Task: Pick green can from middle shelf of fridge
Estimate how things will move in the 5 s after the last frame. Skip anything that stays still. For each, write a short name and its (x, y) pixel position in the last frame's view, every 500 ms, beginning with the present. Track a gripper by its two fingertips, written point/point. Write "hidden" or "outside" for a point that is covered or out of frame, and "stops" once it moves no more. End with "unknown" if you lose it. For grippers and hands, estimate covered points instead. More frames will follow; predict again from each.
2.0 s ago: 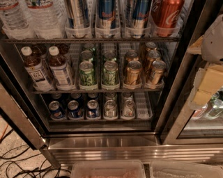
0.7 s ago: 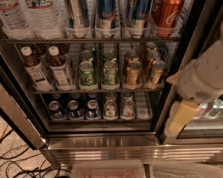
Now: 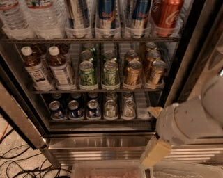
robot gripper: (141, 167)/(147, 109) (129, 172)/(141, 117) (114, 167)/(131, 113) (105, 155)/(127, 105) (98, 147)/(127, 102) (97, 144)/(128, 102) (98, 140)/(132, 102) (90, 132)/(124, 93) (85, 124)/(120, 89) (86, 125)/(122, 91) (86, 125)/(123, 92)

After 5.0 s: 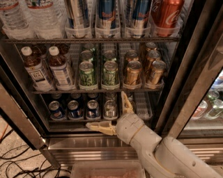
robot gripper: (86, 125)/(123, 92) (87, 123)/(124, 91) (86, 121)/(124, 89) (83, 119)/(123, 88) (92, 109)/(113, 92) (97, 102)/(106, 96) (90, 109)/(113, 91) (90, 107)/(112, 91) (88, 103)/(110, 87) (86, 98)/(107, 82) (81, 93)/(103, 77)

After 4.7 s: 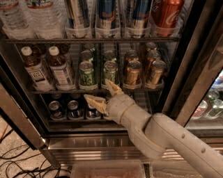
green soda can: (87, 74) (87, 74) (87, 74) (87, 74) (87, 74) (87, 74) (87, 74) (88, 72) (88, 70) (89, 72) (92, 79)
robot gripper: (84, 96)/(106, 80) (80, 92)/(102, 76) (76, 89)/(98, 73) (75, 85)/(96, 71) (75, 82)/(96, 70) (78, 80)/(96, 70) (79, 80)/(97, 70) (78, 78)/(97, 67) (79, 78)/(97, 65) (80, 83)/(98, 67) (85, 91)/(101, 72)

